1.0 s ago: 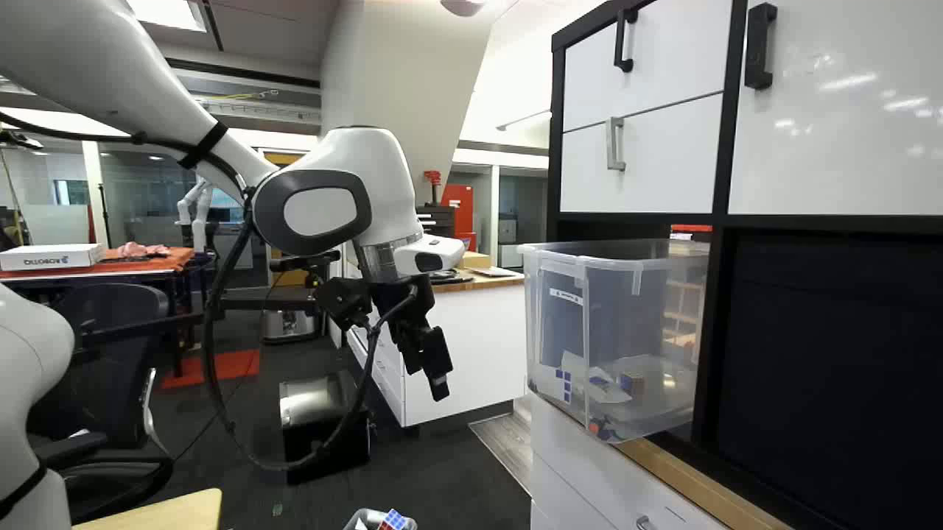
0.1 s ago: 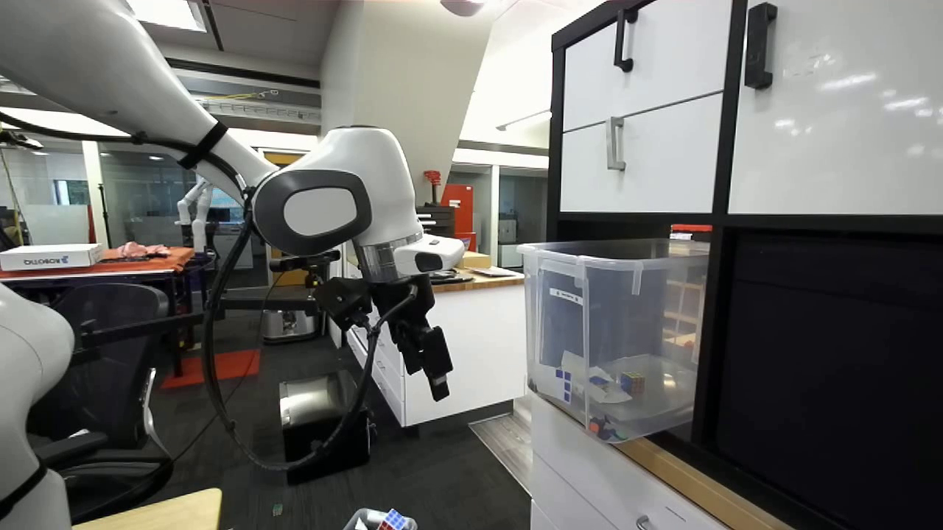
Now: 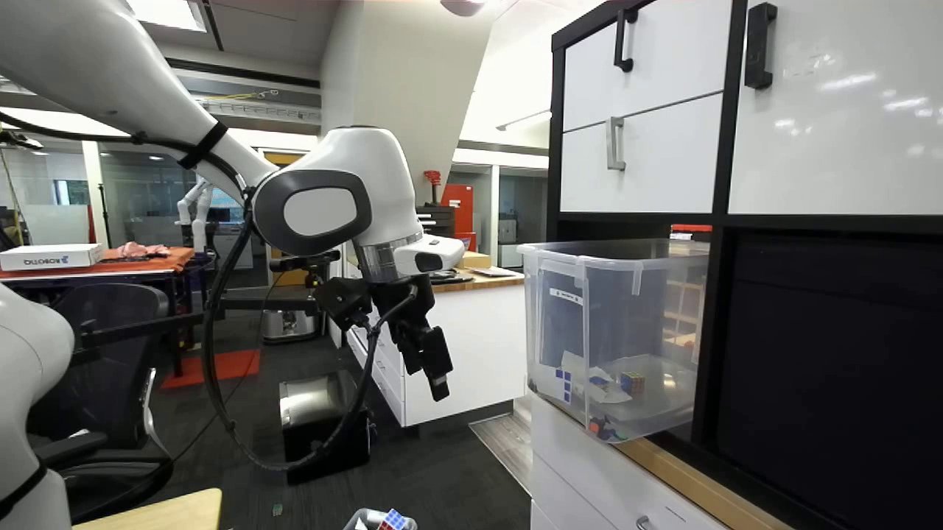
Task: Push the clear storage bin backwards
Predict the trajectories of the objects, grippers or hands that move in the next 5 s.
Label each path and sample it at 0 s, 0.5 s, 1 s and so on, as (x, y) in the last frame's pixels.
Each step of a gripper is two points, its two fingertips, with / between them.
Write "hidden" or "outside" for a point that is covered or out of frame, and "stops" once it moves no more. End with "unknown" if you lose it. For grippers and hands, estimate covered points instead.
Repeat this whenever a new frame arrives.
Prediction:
clear plastic storage bin: (619, 334) (619, 334) (619, 334) (619, 334) (619, 334) (619, 334) (622, 333) (625, 332) (631, 331) (644, 329) (655, 328)
black robot gripper: (442, 397)/(413, 371) (442, 397)/(413, 371) (445, 395)/(416, 370) (470, 380)/(438, 358) (495, 365)/(461, 347) (519, 352)/(483, 338) (543, 346)/(505, 333) (566, 341)/(527, 328) (586, 335)/(546, 324) (600, 330)/(560, 321) (611, 328)/(570, 320)

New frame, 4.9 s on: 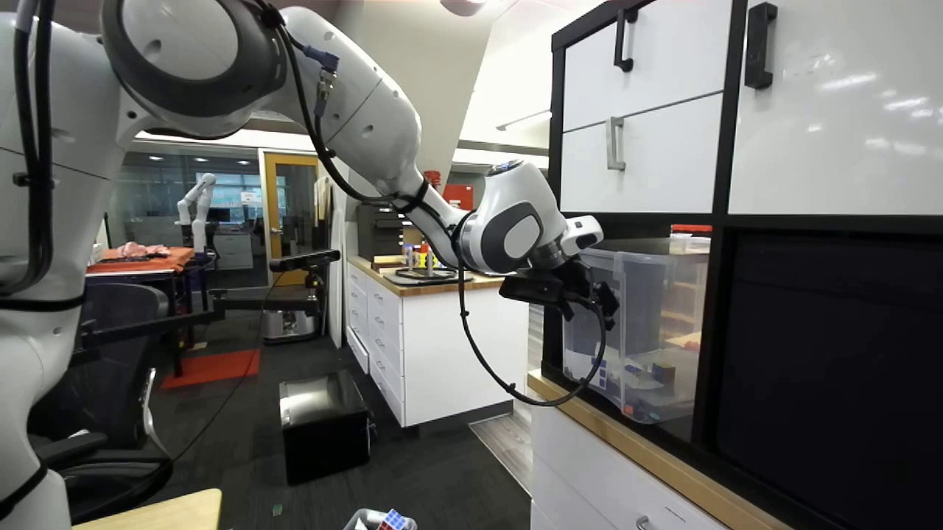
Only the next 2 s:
black robot gripper: (611, 327)/(570, 319) (609, 331)/(569, 321) (593, 337)/(555, 326) (558, 347)/(521, 336) (524, 358)/(487, 345)

